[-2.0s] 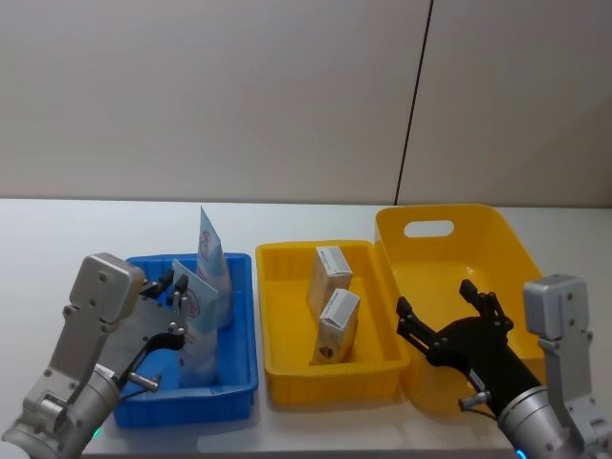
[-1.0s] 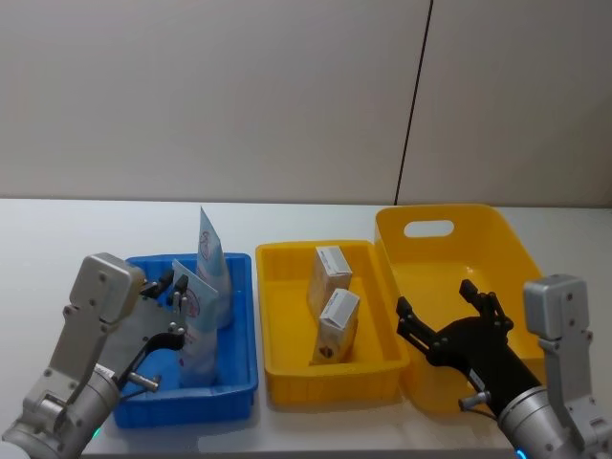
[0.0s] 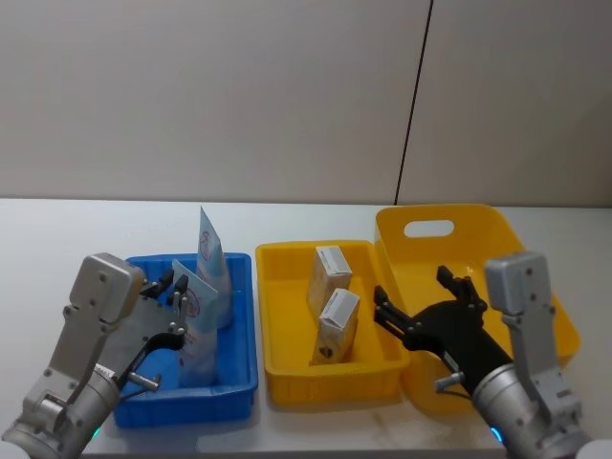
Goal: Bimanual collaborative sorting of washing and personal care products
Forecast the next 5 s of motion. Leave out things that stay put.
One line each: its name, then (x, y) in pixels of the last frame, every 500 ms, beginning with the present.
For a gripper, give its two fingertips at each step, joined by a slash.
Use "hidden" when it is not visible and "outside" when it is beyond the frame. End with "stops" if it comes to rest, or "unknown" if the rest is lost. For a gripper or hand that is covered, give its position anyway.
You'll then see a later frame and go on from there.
robot's right gripper: (376, 288)/(437, 267) (341, 295)/(403, 272) (328, 309)/(388, 288) (317, 319)/(375, 298) (315, 320)/(371, 300) (303, 323)/(358, 304) (298, 328)/(352, 308) (310, 319)/(364, 301) (317, 314)/(368, 298) (331, 308)/(357, 300) (336, 307)/(355, 301)

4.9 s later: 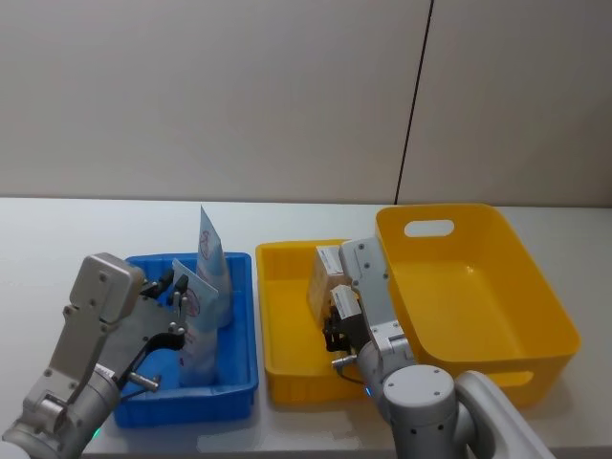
small beige and white carton: (344, 324) (344, 324) (344, 324) (344, 324) (344, 324) (344, 324) (344, 324) (351, 312) (367, 269) (412, 198) (474, 173)
robot's right gripper: (336, 307)/(354, 301) (336, 307)/(354, 301) (336, 307)/(354, 301) (336, 307)/(354, 301) (336, 307)/(354, 301) (336, 307)/(354, 301) (336, 307)/(354, 301) (341, 300)/(360, 294) (359, 240)/(381, 236) (411, 164)/(435, 162) (477, 146)/(501, 143)

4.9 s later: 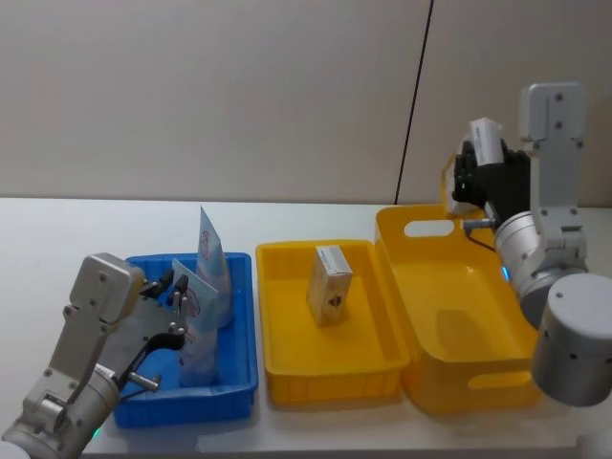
small beige and white carton: (472, 168) (485, 207) (491, 229) (492, 237) (491, 255) (488, 282) (486, 310) stops
robot's left gripper: (173, 275)/(182, 280) (173, 275)/(182, 280) (173, 275)/(182, 280) (173, 275)/(182, 280) (173, 275)/(182, 280) (173, 275)/(183, 280) (162, 266)/(197, 284) (149, 261)/(209, 291) (157, 264)/(217, 296) (173, 284)/(230, 319) (170, 303)/(226, 338)
robot's right gripper: (472, 143)/(497, 140) (485, 184)/(508, 180) (484, 207)/(506, 204) (485, 212)/(507, 208) (475, 214)/(518, 207) (466, 216)/(528, 207) stops

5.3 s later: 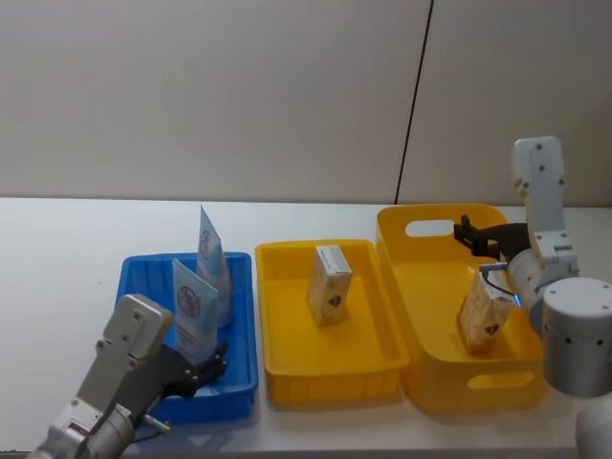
robot's left gripper: (167, 312)/(223, 345) (155, 312)/(211, 342) (151, 305)/(207, 332) (169, 295)/(223, 322) (177, 285)/(230, 314) (180, 290)/(231, 318) (185, 284)/(232, 312) (191, 285)/(228, 306) (193, 285)/(226, 305) (196, 286)/(224, 303) (198, 288)/(221, 302)

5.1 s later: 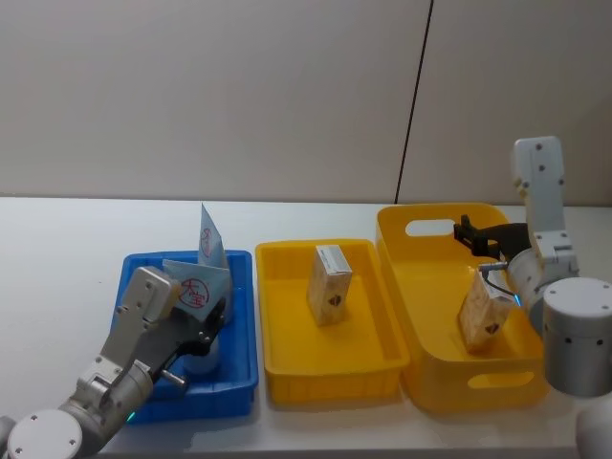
light blue tube with red logo: (198, 315) (198, 302) (199, 290) (199, 277) (211, 219) (229, 195) (244, 184) (262, 179) (289, 172) (306, 176) (313, 181)
robot's left gripper: (198, 288)/(221, 301) (200, 290)/(218, 301) (201, 288)/(219, 299) (202, 254)/(221, 267) (218, 195)/(237, 211) (243, 158)/(262, 176) (252, 166)/(269, 184) (270, 157)/(287, 176) (301, 147)/(318, 167) (319, 151)/(336, 171) (325, 157)/(341, 177)
robot's right gripper: (466, 216)/(528, 207) (466, 216)/(528, 207) (466, 216)/(528, 207) (466, 216)/(528, 207) (463, 209)/(525, 200) (438, 185)/(500, 174) (415, 184)/(475, 167) (391, 210)/(447, 185) (367, 249)/(415, 216) (349, 274)/(391, 235) (345, 274)/(387, 230)

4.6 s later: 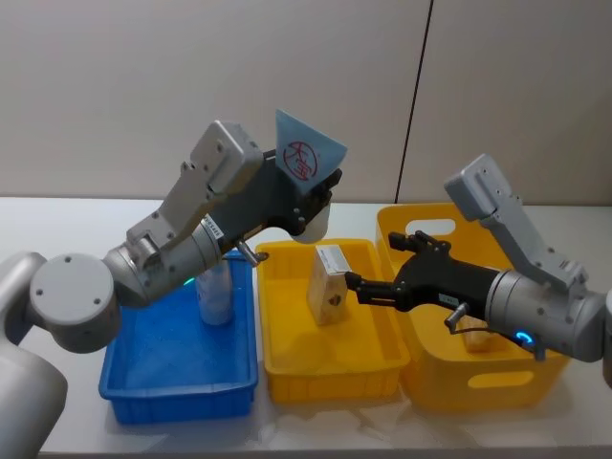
light blue tube with red logo: (309, 177) (315, 182) (319, 184) (323, 186) (330, 189) (333, 191) (334, 192) (334, 192) (334, 192) (334, 192) (346, 185)
robot's left gripper: (321, 152)/(337, 172) (326, 158)/(342, 178) (329, 161)/(345, 181) (333, 163)/(349, 183) (343, 165)/(360, 186) (347, 168)/(363, 189) (348, 170)/(364, 191) (348, 171)/(364, 191) (348, 171)/(364, 191) (345, 165)/(369, 197) (335, 154)/(378, 209)
robot's right gripper: (348, 275)/(390, 235) (344, 273)/(386, 228) (332, 270)/(374, 221) (320, 268)/(364, 220) (309, 264)/(353, 218) (298, 255)/(342, 209) (291, 247)/(331, 205) (294, 239)/(322, 209) (293, 239)/(321, 209) (293, 239)/(321, 208) (297, 235)/(326, 205)

